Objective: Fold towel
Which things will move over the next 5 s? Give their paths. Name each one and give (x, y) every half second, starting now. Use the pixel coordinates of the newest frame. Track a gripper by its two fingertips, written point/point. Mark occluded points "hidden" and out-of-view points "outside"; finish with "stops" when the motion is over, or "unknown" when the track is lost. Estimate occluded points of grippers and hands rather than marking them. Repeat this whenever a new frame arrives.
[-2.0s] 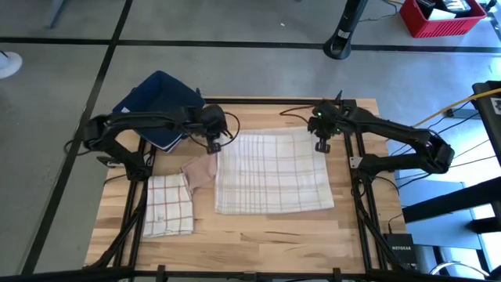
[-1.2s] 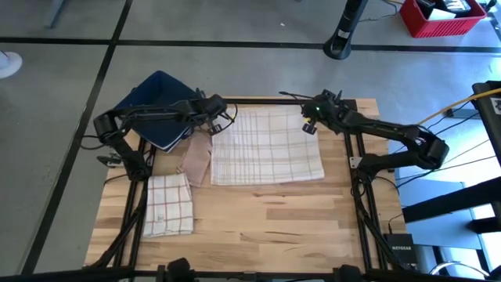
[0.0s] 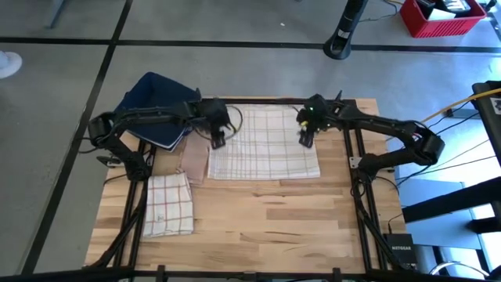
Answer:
white plaid towel: (263, 143) (263, 143) (264, 157) (266, 175) stops
robot's left gripper: (223, 127)/(225, 134) (218, 164)/(219, 171) (216, 184)/(217, 191) (217, 192)/(217, 199) (223, 168)/(223, 176) (218, 170)/(218, 181) (216, 171)/(216, 182) (216, 171)/(216, 182) (216, 174)/(216, 177) (216, 174)/(216, 176) (218, 171)/(218, 180)
robot's right gripper: (298, 132)/(301, 124) (301, 166)/(302, 158) (308, 192)/(310, 184) (308, 206)/(308, 198) (298, 181)/(300, 170) (304, 183)/(304, 171) (304, 179)/(303, 167) (306, 180)/(305, 169) (306, 179)/(305, 174) stops

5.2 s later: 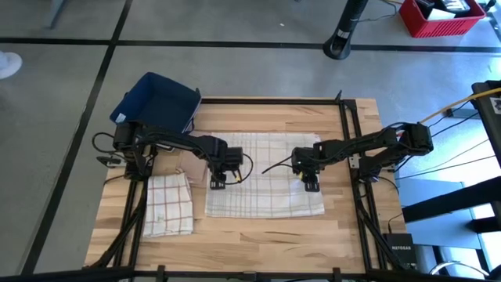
white plaid towel: (265, 175) (265, 175) (265, 175) (265, 175) (263, 173) (264, 155) (266, 134) (263, 152) (261, 175) (266, 189) (264, 194)
robot's left gripper: (222, 168)/(222, 178) (218, 171)/(218, 179) (218, 172)/(218, 179) (218, 173)/(218, 178) (215, 173)/(215, 173) (216, 160)/(216, 160) (218, 129)/(218, 129) (219, 150)/(219, 150) (212, 184)/(212, 184) (209, 188)/(209, 193) (225, 182)/(224, 191)
robot's right gripper: (306, 180)/(305, 172) (306, 181)/(305, 172) (306, 179)/(305, 168) (307, 180)/(307, 170) (307, 173)/(307, 173) (305, 161)/(305, 161) (310, 131)/(310, 131) (307, 145)/(307, 144) (305, 185)/(305, 185) (307, 212)/(307, 210) (305, 225)/(307, 216)

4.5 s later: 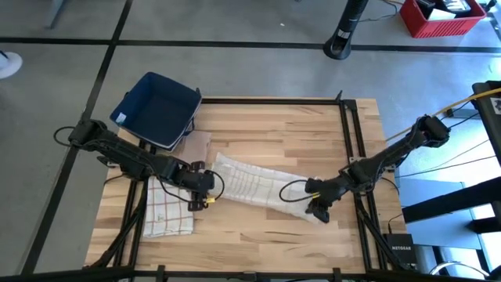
white plaid towel: (266, 189) (264, 194) (262, 199) (261, 200) (261, 200) (261, 201) (263, 193) (266, 156) (266, 119) (264, 97) (264, 79)
robot's left gripper: (209, 188)/(209, 193) (225, 182)/(224, 191) (216, 189)/(216, 197) (230, 169)/(231, 177) (224, 172)/(223, 179) (224, 175)/(223, 177) (222, 171)/(222, 171) (222, 115)/(222, 115) (215, 62)/(215, 62) (199, 26)/(199, 26) (194, 2)/(195, 3)
robot's right gripper: (307, 212)/(307, 210) (305, 225)/(307, 216) (311, 217)/(314, 207) (295, 192)/(298, 182) (301, 196)/(303, 186) (309, 199)/(310, 193) (304, 185)/(304, 185) (316, 128)/(316, 128) (336, 85)/(336, 85) (337, 38)/(337, 38) outside

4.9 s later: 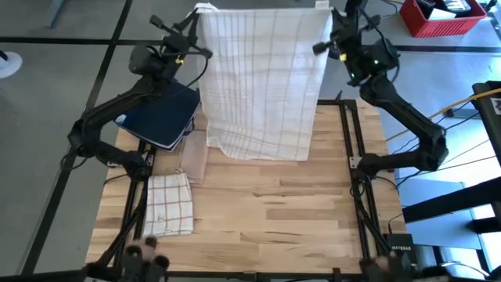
white plaid towel: (262, 82) (273, 65) (278, 81) (272, 129) (267, 154) (264, 167) (262, 176) (261, 184) stops
robot's left gripper: (197, 8)/(197, 8) outside (211, 60)/(211, 60) (225, 132)/(225, 132) (222, 185)/(222, 185) (210, 221)/(210, 221) (206, 255)/(206, 255) (208, 258)/(208, 258) (215, 195)/(215, 195) (216, 174)/(216, 176) (221, 136)/(225, 143)
robot's right gripper: (336, 8)/(336, 8) outside (365, 21)/(365, 21) (331, 101)/(331, 101) (319, 165)/(319, 165) (318, 227)/(318, 227) (325, 263)/(325, 263) (320, 250)/(320, 250) (310, 201)/(310, 201) (312, 188)/(314, 186) (295, 173)/(301, 165)

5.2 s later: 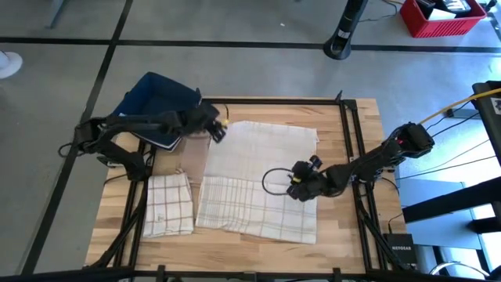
robot's left gripper: (217, 120)/(221, 125) (217, 121)/(220, 126) (225, 114)/(228, 119) (229, 137)/(231, 142) (232, 130)/(234, 135) (229, 140)/(231, 145) (228, 138)/(230, 142) (232, 150)/(234, 154) (237, 154)/(238, 157) (229, 121)/(229, 121) (217, 107)/(219, 111)

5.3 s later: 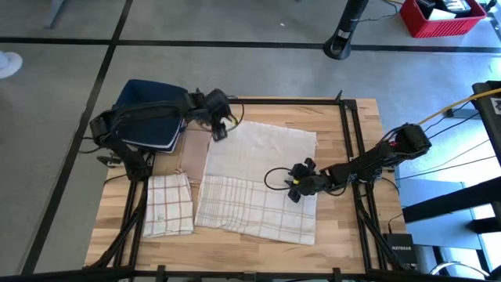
robot's left gripper: (222, 117)/(225, 125) (215, 176)/(214, 183) (215, 176)/(214, 183) (208, 177)/(208, 183) (214, 181)/(213, 187) (217, 180)/(216, 186) (213, 180)/(212, 186) (213, 178)/(212, 184) (212, 174)/(212, 175) (211, 183)/(211, 183) (203, 228)/(203, 228)
robot's right gripper: (285, 180)/(289, 173) (291, 204)/(292, 197) (304, 198)/(307, 190) (303, 194)/(306, 186) (313, 196)/(315, 187) (313, 199)/(316, 191) (314, 198)/(315, 197) (313, 197)/(313, 197) (309, 193)/(309, 193) (310, 199)/(310, 199) (316, 241)/(316, 241)

